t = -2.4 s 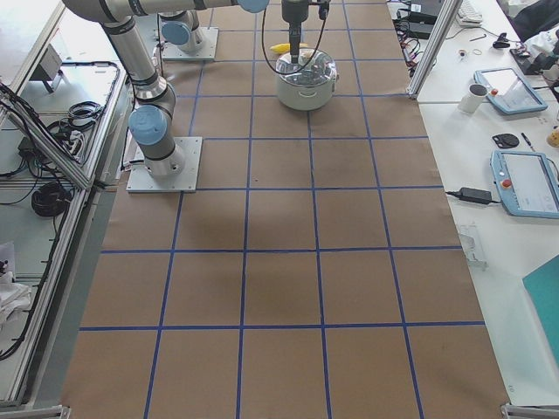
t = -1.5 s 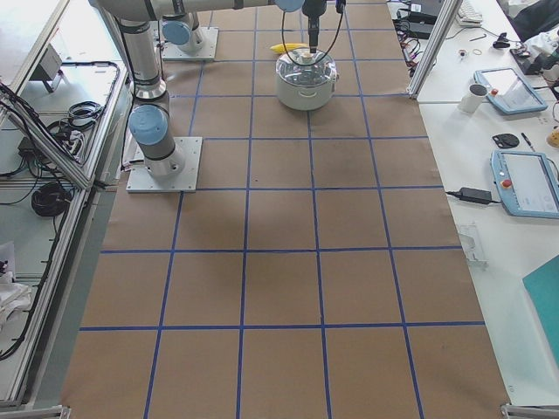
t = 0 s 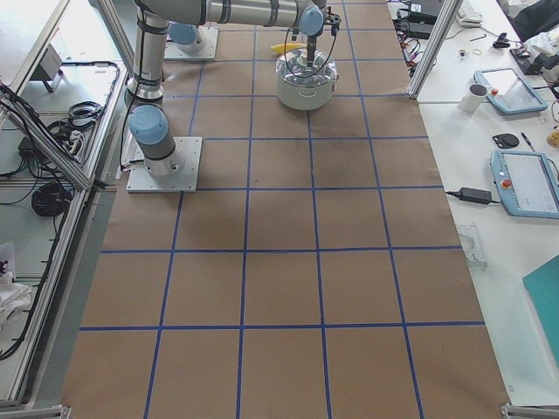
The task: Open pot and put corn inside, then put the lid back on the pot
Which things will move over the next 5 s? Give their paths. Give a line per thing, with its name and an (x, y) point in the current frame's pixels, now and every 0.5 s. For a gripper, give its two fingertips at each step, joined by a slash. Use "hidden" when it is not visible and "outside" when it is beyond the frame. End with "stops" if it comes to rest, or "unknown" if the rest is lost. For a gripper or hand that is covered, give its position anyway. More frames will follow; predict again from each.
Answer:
glass pot lid: (306, 66) (306, 66) (304, 62) (302, 56) (303, 55) (301, 62) (292, 67) (283, 71) (286, 71) stops
yellow corn cob: (289, 48) (289, 48) (289, 48) (289, 48) (291, 41) (296, 29) (298, 27) (301, 25) (302, 42) (303, 58) (302, 69)
robot's left gripper: (291, 32)/(292, 43) (293, 40)/(294, 50) (293, 44)/(294, 54) (292, 49)/(293, 56) (293, 47)/(293, 51) (301, 19)/(302, 23) (303, 11)/(304, 15) (305, 25)/(306, 29) (306, 46)/(307, 50) (304, 60)/(304, 65) (303, 68)/(304, 73)
robot's right gripper: (311, 55)/(310, 69) (310, 55)/(308, 67) (309, 58)/(308, 66) (309, 52)/(308, 59) (305, 42)/(305, 50) (307, 52)/(307, 61) (294, 56)/(295, 66) (286, 59)/(287, 67) (290, 57)/(290, 66) stops

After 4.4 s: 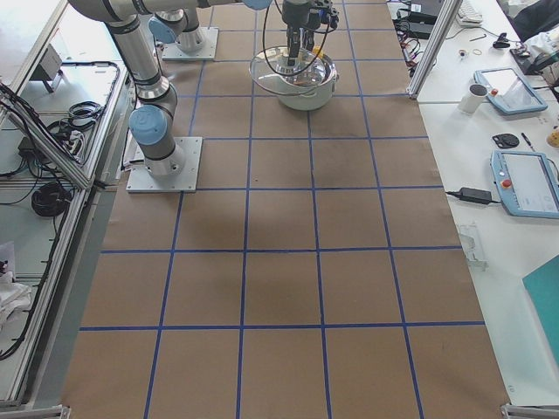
glass pot lid: (288, 71) (290, 71) (291, 71) (292, 71) (292, 71) (297, 66) (302, 61) (305, 59) (306, 62) stops
yellow corn cob: (303, 54) (302, 66) (303, 72) (303, 76) stops
robot's left gripper: (303, 57)/(304, 61) (304, 66)/(305, 71) (302, 72)/(303, 77) (303, 67)/(304, 78) (304, 62)/(305, 74) (307, 34)/(308, 46) outside/(304, 12) outside/(305, 4) outside/(305, 4) outside/(306, 1) outside
robot's right gripper: (291, 57)/(292, 66) (291, 57)/(292, 66) (292, 56)/(293, 65) (292, 56)/(293, 65) (294, 57)/(295, 66) (296, 57)/(297, 66) (305, 49)/(305, 57) (307, 51)/(307, 59) (306, 54)/(306, 62) stops

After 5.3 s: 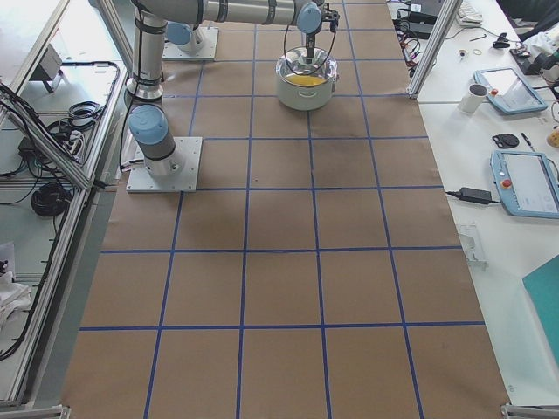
robot's right gripper: (309, 58)/(309, 65) (309, 58)/(309, 66) (308, 59)/(308, 67) (308, 60)/(307, 67) (307, 60)/(307, 67) (306, 60)/(306, 67) (308, 59)/(308, 67) (318, 47)/(318, 63) (312, 46)/(313, 63) stops

